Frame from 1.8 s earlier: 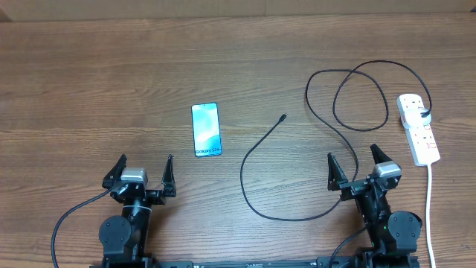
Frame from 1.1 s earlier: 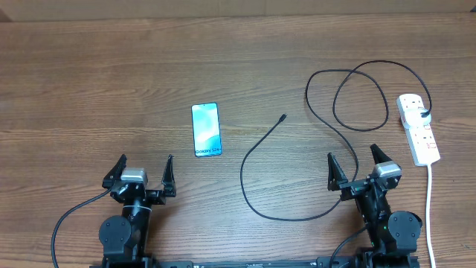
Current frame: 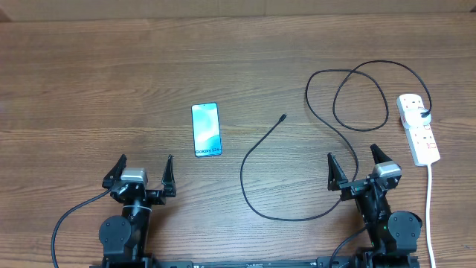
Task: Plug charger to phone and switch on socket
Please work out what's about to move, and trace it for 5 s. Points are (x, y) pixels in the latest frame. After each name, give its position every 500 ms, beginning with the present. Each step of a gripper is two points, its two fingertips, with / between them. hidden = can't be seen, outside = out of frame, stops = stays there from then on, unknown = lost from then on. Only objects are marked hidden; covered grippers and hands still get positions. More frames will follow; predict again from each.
robot's left gripper: (126, 157)/(167, 158) (126, 157)/(167, 158) (126, 157)/(167, 158) (126, 157)/(167, 158) (126, 157)/(167, 158) (126, 157)/(167, 158) (113, 149)/(160, 154) (68, 137)/(135, 150) (112, 86)/(160, 86) (171, 77)/(178, 76) (191, 112)/(193, 111)

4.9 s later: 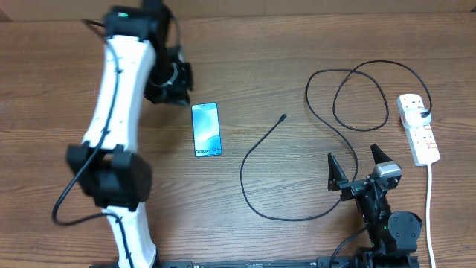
robot's left gripper: (187, 105)/(187, 105) (185, 130)/(219, 127) (188, 127)/(220, 125) (193, 130)/(225, 129) (194, 132)/(225, 130) (194, 133)/(225, 130) (193, 134)/(225, 132) (192, 135)/(225, 133) (192, 135)/(224, 132) (192, 123)/(223, 121) (190, 136)/(222, 132)

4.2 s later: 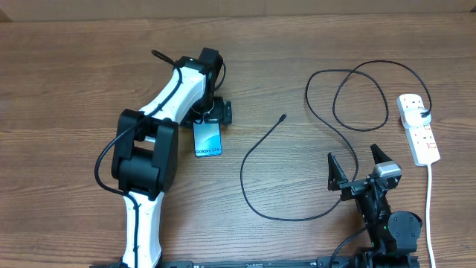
smartphone with blue screen: (207, 130) (207, 130) (207, 130) (207, 130) (207, 129) (204, 118) (201, 107) stops
robot's left gripper: (192, 127)/(224, 125) (191, 127)/(223, 125) (191, 136)/(223, 132) (193, 136)/(221, 131) (196, 134)/(219, 131) (196, 122)/(216, 118) (188, 111)/(212, 107) (182, 112)/(213, 106) (180, 114)/(211, 108) (183, 111)/(214, 107) (186, 112)/(217, 108)

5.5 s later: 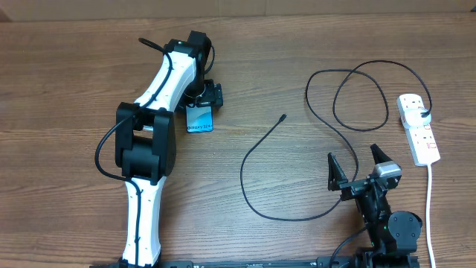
smartphone with blue screen: (198, 106) (199, 106) (200, 106) (200, 106) (201, 106) (201, 106) (201, 106) (201, 106) (201, 106) (204, 101) (207, 95)
robot's left gripper: (186, 112)/(216, 108) (187, 113)/(215, 109) (187, 113)/(215, 109) (187, 113)/(214, 108) (188, 112)/(213, 108) (186, 110)/(215, 106) (185, 106)/(215, 102) (187, 107)/(213, 102) (190, 106)/(211, 103) (188, 106)/(209, 103) (199, 95)/(220, 90)

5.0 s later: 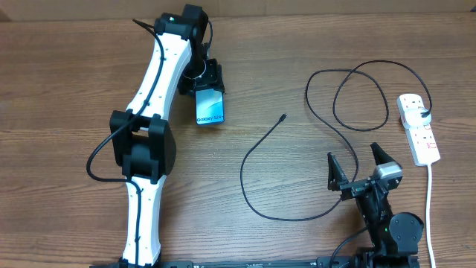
smartphone with blue screen: (207, 95) (209, 96) (210, 96) (221, 99) (232, 102) (237, 104) (237, 104) (235, 104) (231, 105) (226, 104) (222, 104)
robot's left gripper: (199, 95)/(220, 90) (201, 95)/(222, 90) (201, 95)/(223, 90) (210, 97)/(234, 94) (216, 99)/(240, 96) (215, 93)/(241, 88) (230, 104)/(256, 95) (226, 114)/(254, 105) (222, 119)/(245, 114) (206, 109)/(237, 105) (212, 103)/(238, 98)
robot's right gripper: (331, 154)/(370, 143) (325, 155)/(359, 138) (315, 108)/(343, 105) (273, 116)/(292, 119) (242, 122)/(259, 122) (252, 124)/(276, 126) (269, 120)/(298, 125) stops

